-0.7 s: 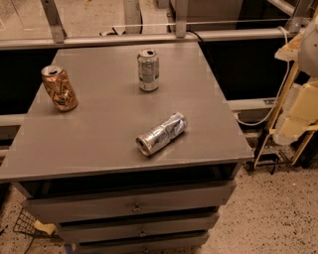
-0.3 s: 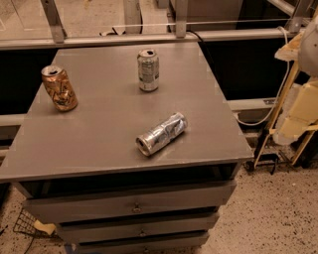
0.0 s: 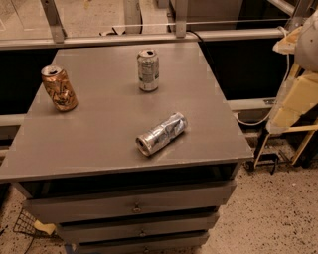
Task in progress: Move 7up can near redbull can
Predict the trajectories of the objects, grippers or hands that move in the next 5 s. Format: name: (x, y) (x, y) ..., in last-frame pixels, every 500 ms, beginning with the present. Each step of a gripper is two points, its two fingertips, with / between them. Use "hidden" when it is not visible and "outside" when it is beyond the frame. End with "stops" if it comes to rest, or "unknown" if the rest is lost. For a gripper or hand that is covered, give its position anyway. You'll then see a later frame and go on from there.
robot gripper: (271, 129)/(274, 49) (247, 95)/(262, 30) (236, 83)/(254, 28) (223, 80)/(243, 28) (202, 80)/(224, 32) (178, 80)/(201, 39) (154, 80)/(179, 45) (142, 77)/(167, 45) (137, 72)/(155, 49) (137, 68)/(148, 52) (138, 71)/(151, 52)

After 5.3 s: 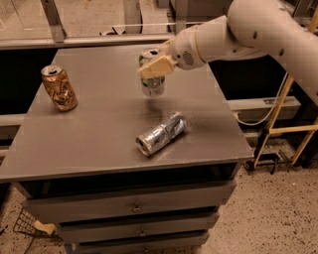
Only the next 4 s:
silver-green 7up can: (152, 73) (152, 83) (152, 94) (152, 101) stops
robot gripper: (140, 73)/(153, 53) (140, 84)/(153, 63) (140, 94)/(153, 74) (140, 102)/(154, 81) (141, 103)/(156, 82) (143, 108)/(163, 78) (144, 113)/(170, 74) (151, 115)/(180, 69) (169, 110)/(199, 62)

